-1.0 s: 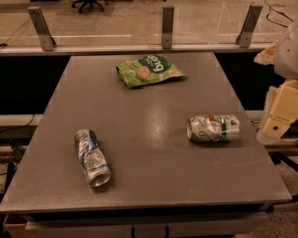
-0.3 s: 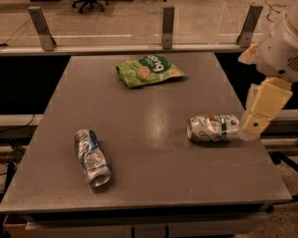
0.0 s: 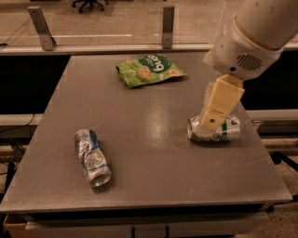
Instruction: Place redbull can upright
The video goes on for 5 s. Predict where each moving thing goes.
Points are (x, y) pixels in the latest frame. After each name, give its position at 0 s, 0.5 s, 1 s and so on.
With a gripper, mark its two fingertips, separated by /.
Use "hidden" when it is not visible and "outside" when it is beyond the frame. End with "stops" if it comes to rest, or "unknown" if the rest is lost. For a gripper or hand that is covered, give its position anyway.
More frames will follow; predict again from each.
crumpled silver and blue Red Bull can: (92, 158) (92, 158) (92, 158) (92, 158) (92, 158) (92, 158) (92, 158) (92, 158) (92, 158) (95, 155) (101, 147)
robot gripper with yellow fingers: (203, 134)/(204, 59) (151, 129)/(163, 57) (119, 125)/(139, 57) (118, 122)/(140, 55) (96, 119)/(130, 60) (68, 120)/(119, 75) (60, 133)/(122, 93) (57, 150)/(124, 106) (58, 167)/(125, 120) (72, 162)/(119, 130) (86, 147)/(109, 132)

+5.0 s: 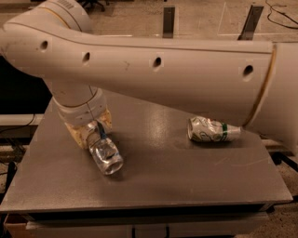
crumpled silver and blue Red Bull can: (101, 147) (100, 120) (94, 105) (86, 94) (76, 86) (67, 85) (64, 89) (64, 94) (65, 98) (64, 104) (64, 106)
robot gripper with yellow fingers: (86, 147)/(109, 132) (83, 120)/(104, 104) (75, 103)/(95, 88) (65, 90)/(83, 77) (53, 79)/(70, 66) (46, 77)/(61, 63) (44, 81)/(57, 66) (45, 87)/(58, 71) (47, 91)/(58, 74) (43, 97)/(57, 79) (50, 106)/(79, 72)

